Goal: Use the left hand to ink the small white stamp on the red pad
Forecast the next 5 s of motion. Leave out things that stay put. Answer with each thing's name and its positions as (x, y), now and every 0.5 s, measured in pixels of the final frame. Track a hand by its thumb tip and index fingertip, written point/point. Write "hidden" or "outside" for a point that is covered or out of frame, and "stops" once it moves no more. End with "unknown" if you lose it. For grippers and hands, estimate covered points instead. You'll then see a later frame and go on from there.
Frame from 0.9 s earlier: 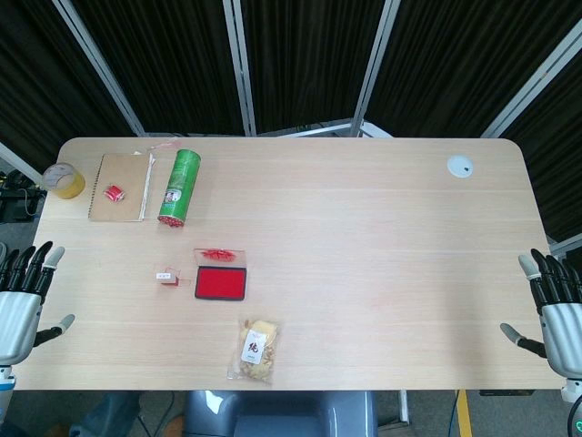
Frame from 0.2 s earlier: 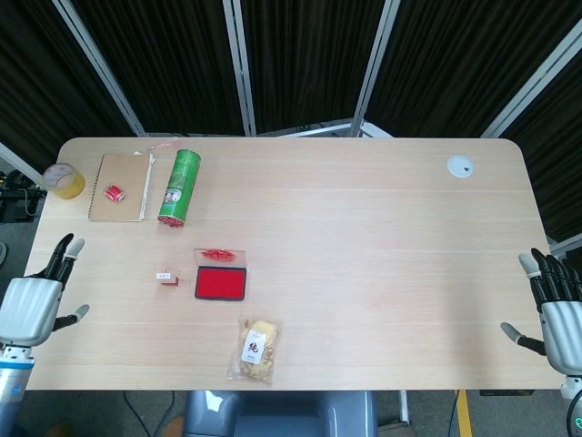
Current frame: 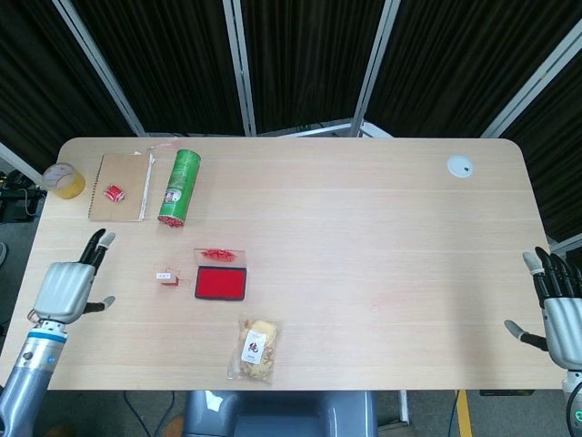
small white stamp: (167, 279) (167, 279) (167, 279) (167, 279) (167, 279) (167, 279) (169, 278) (172, 276) (192, 273) (210, 276) (215, 281)
left robot hand: (113, 298)/(114, 234) (143, 282)/(147, 246) (157, 283)/(163, 259) (163, 284)/(167, 262) (164, 281)/(170, 264) (164, 280)/(168, 267) (165, 279)/(168, 269) (168, 276)/(171, 267) (190, 274)/(194, 264) (208, 278)/(212, 268) (213, 282)/(216, 273)
right robot hand: (507, 322)/(525, 254) (514, 321)/(535, 254) (517, 320)/(538, 253) (517, 321)/(538, 253) (517, 321)/(539, 253) (517, 320)/(540, 252) (518, 320)/(540, 252) (518, 320)/(540, 252) (520, 320)/(542, 251) (522, 318)/(546, 250) (522, 318)/(547, 249)

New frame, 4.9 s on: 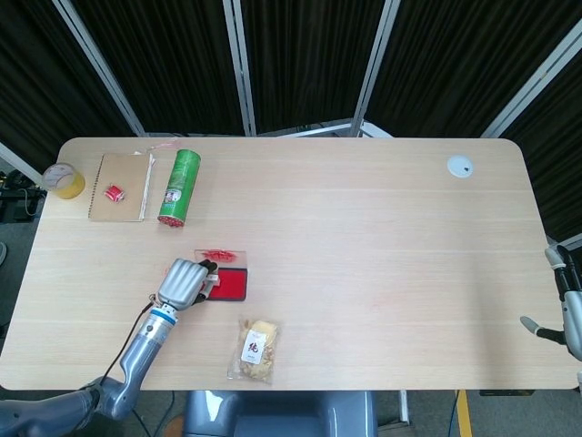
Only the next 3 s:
small white stamp: (215, 281) (215, 282) (213, 279) (188, 268) (177, 270) (174, 274) (176, 276)
left robot hand: (213, 281)/(216, 272) (213, 283)/(216, 274) (211, 280)/(214, 270) (186, 270)/(189, 260) (175, 271)/(178, 261) (173, 276)/(175, 265) (174, 281)/(176, 267)

